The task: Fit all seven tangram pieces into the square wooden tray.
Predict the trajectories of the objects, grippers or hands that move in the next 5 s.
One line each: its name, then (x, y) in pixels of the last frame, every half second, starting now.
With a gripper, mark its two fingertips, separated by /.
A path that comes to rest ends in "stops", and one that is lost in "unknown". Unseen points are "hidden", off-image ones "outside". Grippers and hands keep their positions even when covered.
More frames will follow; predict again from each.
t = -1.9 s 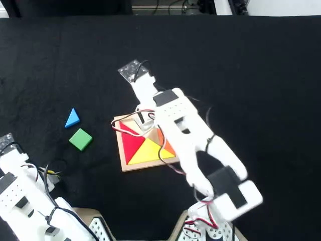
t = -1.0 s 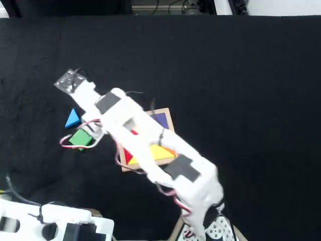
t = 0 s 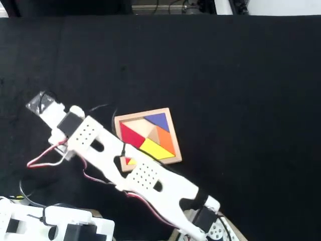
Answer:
right gripper: (74, 150)/(87, 134) (74, 150)/(87, 134) (76, 146)/(86, 133) (80, 142)/(90, 130) (93, 132)/(103, 121) (114, 115)/(125, 104) (139, 126)/(149, 117) (143, 132)/(153, 122) (143, 133)/(153, 123) (142, 133)/(153, 123) (138, 132)/(149, 122)

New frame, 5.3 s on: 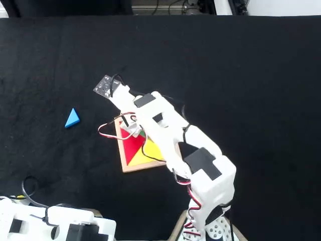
left gripper: (26, 199)/(22, 209) (26, 199)/(22, 209) (29, 191)/(23, 202) (63, 141)/(48, 147) (84, 114)/(63, 115) (85, 120)/(64, 117) (86, 120)/(64, 115) (87, 120)/(64, 113) (85, 121)/(65, 113) (84, 122)/(65, 113) (82, 123)/(66, 113)
right gripper: (134, 132)/(145, 122) (141, 130)/(150, 122) (142, 127)/(151, 119) (180, 111)/(190, 107) (202, 101)/(213, 99) stops

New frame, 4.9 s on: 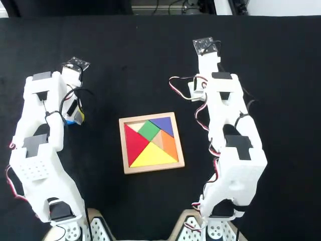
small blue triangle piece: (71, 118) (71, 118) (70, 121) (66, 125) (64, 126) (63, 127) (64, 127) (64, 127) hidden (44, 132) (48, 133)
left gripper: (82, 123)/(66, 113) (82, 123)/(66, 113) (81, 119)/(66, 113) (78, 115)/(65, 111) (75, 126)/(59, 117) (73, 133)/(56, 121) (74, 135)/(58, 122) (73, 134)/(59, 122) (70, 131)/(59, 123) (66, 128)/(58, 124) (66, 130)/(57, 124)

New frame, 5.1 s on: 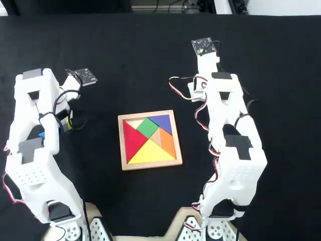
left gripper: (66, 131)/(57, 125) (46, 129)/(38, 125) (43, 129)/(36, 126) (49, 130)/(43, 127) (62, 133)/(55, 129) (83, 139)/(76, 135) (92, 143)/(85, 138) (68, 142)/(59, 136) (37, 145)/(29, 139) (45, 142)/(37, 136) (60, 136)/(51, 130)

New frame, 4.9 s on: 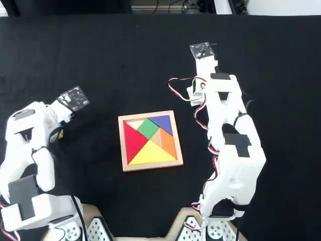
left gripper: (58, 138)/(49, 132) (72, 128)/(58, 123) (63, 137)/(48, 125) (61, 140)/(49, 125) (63, 141)/(50, 125) (63, 141)/(50, 125) (63, 140)/(51, 125) (62, 138)/(52, 125) (62, 136)/(54, 125) (74, 135)/(67, 124) (102, 134)/(96, 124)

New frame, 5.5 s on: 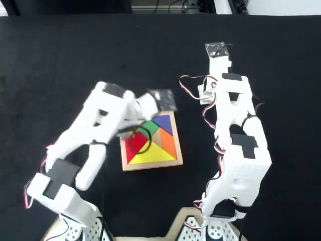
left gripper: (129, 134)/(125, 124) (134, 131)/(129, 121) (135, 131)/(130, 121) (139, 135)/(131, 122) (145, 130)/(132, 122) (144, 126)/(132, 120) (139, 129)/(128, 120) (125, 121)/(111, 113) (103, 112)/(81, 113) (85, 137)/(66, 142) (76, 156)/(60, 163)
right gripper: (208, 104)/(218, 102) (208, 104)/(218, 102) (208, 104)/(218, 102) (208, 104)/(218, 102) (208, 103)/(219, 101) (208, 102)/(219, 101) (208, 102)/(219, 101) (208, 102)/(219, 101) (206, 109)/(216, 107) (186, 142)/(195, 138) (171, 166)/(180, 160)

